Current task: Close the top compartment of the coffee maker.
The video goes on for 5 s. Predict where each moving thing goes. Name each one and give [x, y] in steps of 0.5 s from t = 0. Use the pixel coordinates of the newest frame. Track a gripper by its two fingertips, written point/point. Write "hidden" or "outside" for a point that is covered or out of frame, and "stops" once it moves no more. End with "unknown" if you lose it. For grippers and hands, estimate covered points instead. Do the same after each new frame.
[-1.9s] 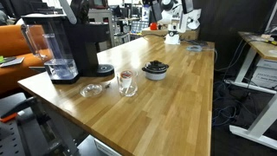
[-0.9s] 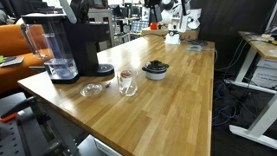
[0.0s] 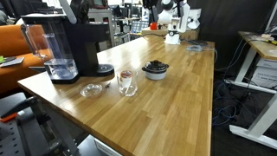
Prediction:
robot gripper: [155, 22]/[180, 17] [135, 22]/[159, 20] [130, 22]/[153, 20] [125, 21]/[149, 19] [121, 20]/[144, 19] [126, 20]/[147, 18] [128, 21]/[149, 18] [128, 20]/[148, 18] [127, 19]/[147, 17] [129, 19]/[142, 18] [129, 17]/[134, 17]

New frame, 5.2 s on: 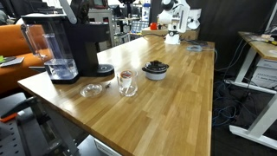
robot gripper: [129, 16]/[131, 16] [122, 6]/[124, 6] [114, 1]/[116, 1] outside outside outside outside outside outside outside outside

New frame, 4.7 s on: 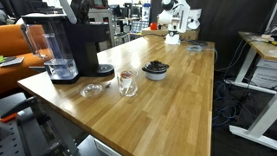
coffee maker lid with silver handle: [76, 7] [76, 7] [76, 7] [76, 7] [76, 7] [76, 7] [77, 7] [80, 8] [86, 11] [87, 14] [88, 17]
robot gripper: outside outside outside outside outside outside outside outside outside [98, 3]/[101, 3] [107, 10]/[109, 10]

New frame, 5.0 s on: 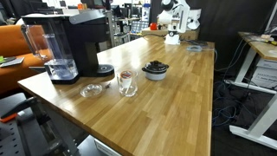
robot gripper: [107, 10]/[109, 10] [107, 11]/[109, 11] [106, 10]/[108, 10] [103, 7]/[105, 7] [98, 3]/[100, 3] [97, 3]/[99, 3] [97, 5]/[100, 5] [101, 7]/[103, 7] stops

